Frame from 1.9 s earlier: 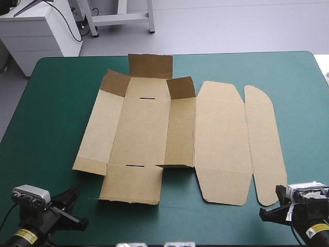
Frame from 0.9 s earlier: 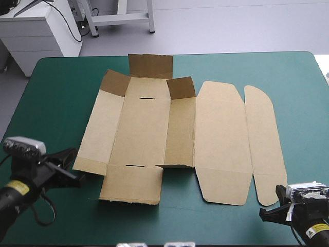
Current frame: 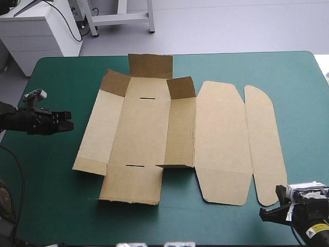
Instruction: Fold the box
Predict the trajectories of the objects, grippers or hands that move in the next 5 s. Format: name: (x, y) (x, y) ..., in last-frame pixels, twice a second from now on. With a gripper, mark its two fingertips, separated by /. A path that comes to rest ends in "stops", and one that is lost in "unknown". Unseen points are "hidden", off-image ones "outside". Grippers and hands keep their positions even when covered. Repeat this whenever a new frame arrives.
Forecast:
brown cardboard box: (182, 136) (182, 136) (182, 136) (183, 136) (182, 135) (184, 132) (190, 147) (200, 161) (211, 168) (212, 167) (213, 165)
left gripper: (73, 126)/(70, 115) (77, 135)/(82, 132) (98, 141)/(106, 137) (101, 140)/(106, 137) (100, 136)/(103, 134) (106, 112)/(109, 112) (126, 79)/(135, 115) (153, 63)/(158, 123) (178, 72)/(173, 129) (182, 85)/(177, 125) (183, 89)/(180, 120)
right gripper: (261, 214)/(278, 188) (261, 214)/(278, 188) (261, 214)/(278, 188) (261, 213)/(278, 188) (261, 213)/(278, 187) (261, 213)/(278, 187) (261, 212)/(278, 187) (261, 212)/(278, 187) (263, 197)/(281, 174) (270, 159)/(290, 142) (261, 97)/(282, 97)

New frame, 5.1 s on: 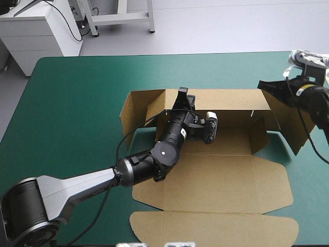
brown cardboard box: (213, 165) (214, 165) (212, 164) (208, 165) (207, 166) (205, 166) (192, 163) (187, 162) (187, 162) (200, 165) (210, 166)
left gripper: (184, 89)/(180, 119) (186, 91)/(182, 119) (185, 91)/(182, 119) (185, 91)/(182, 119) (185, 91)/(182, 119) (185, 91)/(182, 119) (182, 90)/(179, 118) (183, 91)/(180, 118) (183, 91)/(180, 118) (189, 94)/(185, 121) (184, 93)/(182, 121)
right gripper: (259, 84)/(280, 87) (268, 75)/(279, 85) (269, 87)/(281, 95) (270, 109)/(280, 115) (257, 131)/(266, 127) (258, 141)/(265, 130) (254, 156)/(254, 142) (253, 165)/(251, 152) (247, 162)/(243, 150) (246, 138)/(249, 127) (240, 124)/(252, 120)

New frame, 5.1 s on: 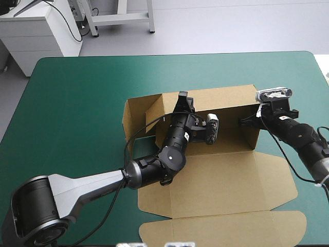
brown cardboard box: (211, 166) (209, 165) (208, 165) (207, 166) (204, 163) (195, 167) (193, 167) (193, 167) (192, 165) (197, 166) (197, 158)
left gripper: (183, 93)/(181, 120) (187, 94)/(185, 123) (163, 88)/(176, 104) (133, 79)/(166, 80) (35, 60)/(111, 88) (60, 92)/(79, 94) (69, 112)/(77, 111) (69, 112)/(77, 110) (70, 113)/(78, 111) (70, 113)/(79, 111) (74, 108)/(79, 104)
right gripper: (239, 122)/(252, 120) (238, 122)/(251, 119) (232, 115)/(246, 114) (225, 107)/(240, 108) (222, 99)/(238, 102) (216, 102)/(230, 106) (214, 102)/(227, 108) (217, 89)/(227, 94) (220, 104)/(231, 111) (214, 109)/(227, 117) (215, 103)/(228, 112)

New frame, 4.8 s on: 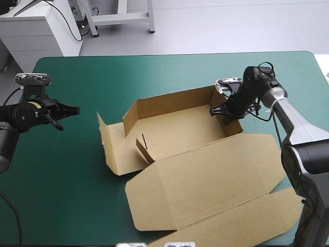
brown cardboard box: (199, 167) (194, 144) (184, 130) (172, 131) (169, 134) (171, 134) (169, 136) (168, 141) (163, 145) (159, 150) (154, 155)
left gripper: (70, 113)/(79, 111) (80, 102)/(79, 95) (89, 95)/(81, 86) (100, 97)/(94, 91) (111, 100)/(110, 96) (115, 101)/(123, 94) (117, 102)/(127, 94) (111, 107)/(121, 100) (106, 115)/(115, 111) (108, 114)/(118, 110) (108, 113)/(120, 110)
right gripper: (210, 112)/(225, 121) (223, 91)/(234, 100) (223, 78)/(233, 85) (204, 79)/(218, 84) (194, 82)/(210, 86) (194, 82)/(210, 86) (191, 85)/(207, 88) (184, 91)/(200, 93) (176, 94)/(193, 95) (175, 98)/(192, 98) (172, 102)/(189, 102)

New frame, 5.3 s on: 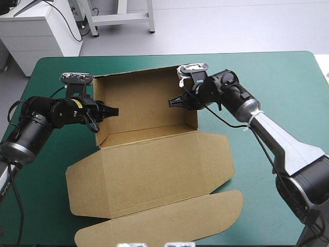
brown cardboard box: (150, 157) (149, 162) (154, 164) (168, 166) (169, 170) (168, 168) (168, 167) (168, 167) (168, 167) (185, 161) (209, 153)
left gripper: (107, 114)/(118, 112) (109, 116)/(119, 115) (113, 114)/(126, 111) (123, 109)/(141, 107) (126, 112)/(145, 111) (134, 121)/(147, 116) (135, 96)/(146, 90) (108, 72)/(123, 71) (92, 134)/(104, 138) (85, 171)/(96, 184) (78, 203)/(88, 223)
right gripper: (169, 103)/(186, 104) (167, 109)/(184, 111) (174, 110)/(192, 112) (185, 110)/(205, 113) (187, 115)/(207, 119) (186, 109)/(202, 114) (184, 87)/(200, 92) (197, 80)/(212, 88) (190, 94)/(205, 105) (202, 91)/(219, 100) (225, 86)/(244, 94)

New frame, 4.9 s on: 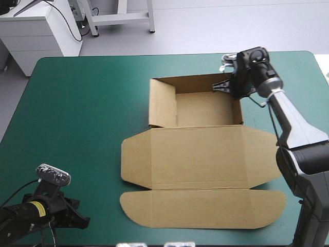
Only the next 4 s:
brown cardboard box: (200, 155) (268, 142) (288, 143) (293, 141) stops
left gripper: (78, 203)/(88, 222) (77, 206)/(87, 225) (77, 206)/(87, 225) (79, 199)/(88, 220) (76, 203)/(84, 230) (74, 207)/(80, 239) (75, 209)/(81, 242) stops
right gripper: (213, 87)/(232, 95) (297, 76)/(317, 89) outside outside outside (259, 224)/(276, 204) stops

